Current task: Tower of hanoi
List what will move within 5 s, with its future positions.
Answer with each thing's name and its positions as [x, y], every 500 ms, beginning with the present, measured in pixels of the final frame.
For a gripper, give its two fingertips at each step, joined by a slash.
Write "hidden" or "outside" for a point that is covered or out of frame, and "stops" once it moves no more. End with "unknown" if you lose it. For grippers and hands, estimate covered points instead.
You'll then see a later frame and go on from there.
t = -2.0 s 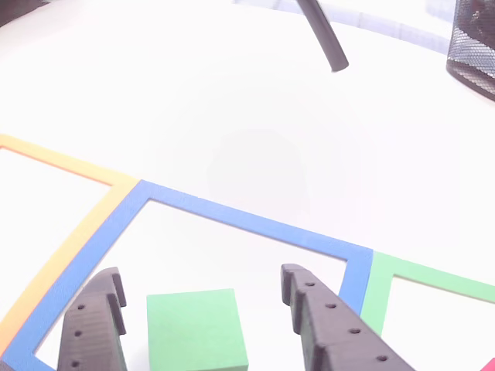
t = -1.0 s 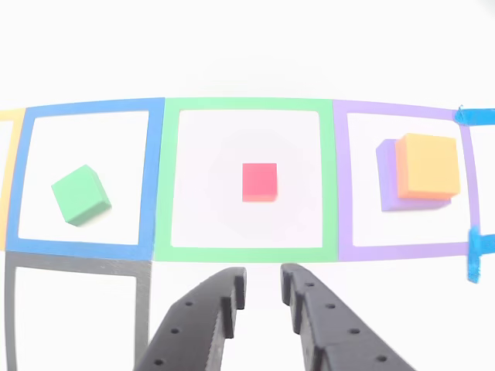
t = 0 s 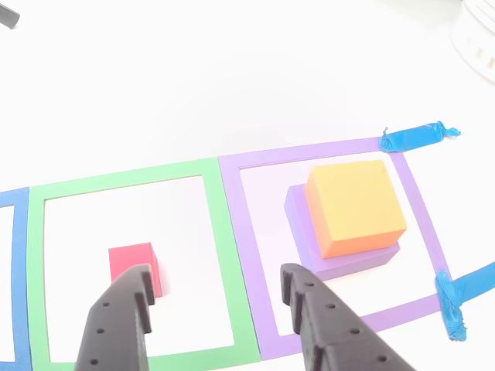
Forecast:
small red cube: [135, 273] [176, 318] [159, 313] [164, 281] [213, 287] [224, 289] [244, 288] stops
orange block: [355, 209] [415, 259] [426, 247] [458, 208] [492, 218] [490, 205] [492, 216] [487, 308] [450, 302] [439, 270] hidden
black two-finger gripper: [145, 265]/[287, 265] [59, 277]/[287, 265] [56, 277]/[287, 265] [60, 277]/[287, 265] [77, 274]/[287, 265] [156, 266]/[287, 265] [197, 266]/[289, 265] stops

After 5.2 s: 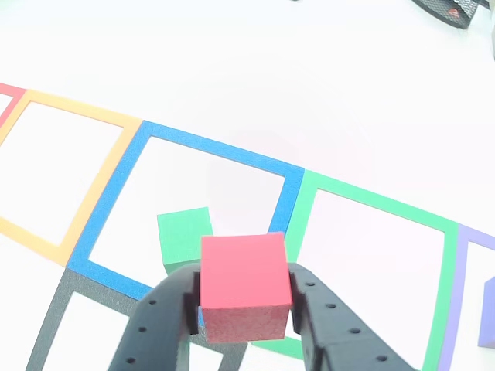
small red cube: [244, 288] [244, 288] [244, 288] [244, 288] [244, 288] [244, 288] [234, 294] hidden hidden hidden [2, 273]
black two-finger gripper: [197, 266]/[289, 265] [197, 266]/[289, 265] [197, 266]/[289, 265] [197, 266]/[289, 265] [197, 266]/[289, 265] [197, 266]/[289, 265] [163, 266]/[287, 265] [179, 266]/[287, 265] [206, 267]/[287, 265] [211, 267]/[287, 265] [186, 268]/[287, 265]

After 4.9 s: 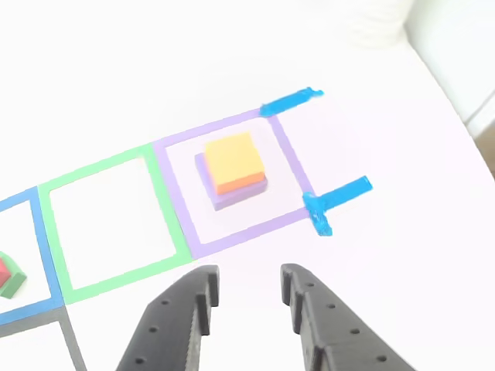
orange block: [234, 162] [191, 213] [108, 339] [114, 325] [107, 299] [129, 285] [158, 299] [176, 305] [194, 304] [210, 296] [217, 292]
black two-finger gripper: [214, 267]/[287, 265] [74, 274]/[287, 265] [25, 286]/[287, 265] [5, 292]/[287, 265] [4, 293]/[287, 265] [4, 293]/[287, 265] [10, 291]/[287, 265] [39, 283]/[287, 265] [73, 275]/[287, 265] [111, 269]/[288, 265] [134, 267]/[289, 265]

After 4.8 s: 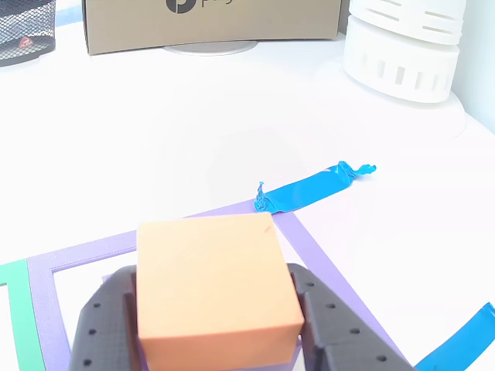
small red cube: hidden hidden hidden [3, 307] [24, 245] [16, 231] hidden hidden hidden hidden hidden
orange block: [217, 292] [217, 292] [217, 292] [217, 292] [217, 292] [217, 292] [217, 292] [217, 292] [217, 292] [211, 291] [196, 305]
black two-finger gripper: [134, 267]/[289, 265] [134, 267]/[289, 265] [134, 267]/[289, 265] [134, 267]/[289, 265] [134, 267]/[289, 265] [134, 267]/[289, 265] [134, 267]/[289, 265] [134, 267]/[289, 265] [134, 267]/[289, 265] [124, 268]/[289, 265] [93, 271]/[287, 265]

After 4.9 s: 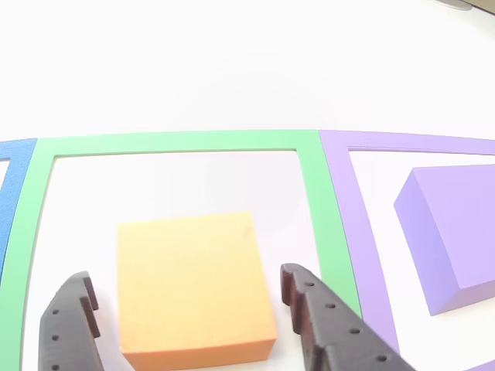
small red cube: hidden hidden [36, 228] [151, 160] [175, 189] [156, 265] [156, 305] [147, 302] [170, 301] [199, 308] [214, 325]
orange block: [194, 291] [203, 358] [236, 237] [300, 195] [344, 245] [383, 331] [413, 361] [437, 363] [461, 364] [483, 366] [492, 369]
black two-finger gripper: [84, 272]/[287, 265] [126, 267]/[287, 265] [241, 267]/[287, 265] [244, 268]/[287, 265] [192, 266]/[287, 265] [96, 271]/[287, 265] [71, 274]/[287, 265] [70, 274]/[287, 265] [67, 275]/[287, 265] [65, 276]/[287, 265] [73, 275]/[287, 265]

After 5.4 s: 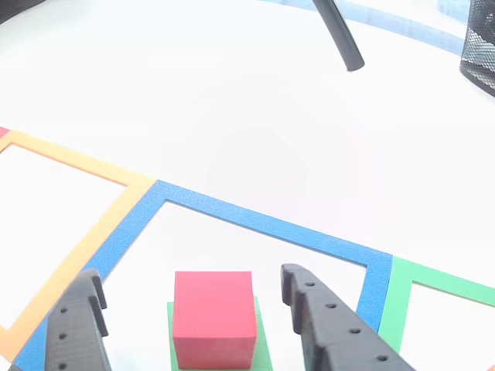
small red cube: [214, 320] [221, 302] [228, 302] [236, 303] [244, 303] stops
orange block: [491, 369] [489, 366] [490, 367] [491, 367] [490, 366] hidden hidden hidden [163, 274] [103, 312] [43, 351]
black two-finger gripper: [94, 271]/[287, 265] [134, 267]/[287, 265] [173, 265]/[287, 265] [191, 265]/[287, 265] [199, 266]/[288, 265] stops

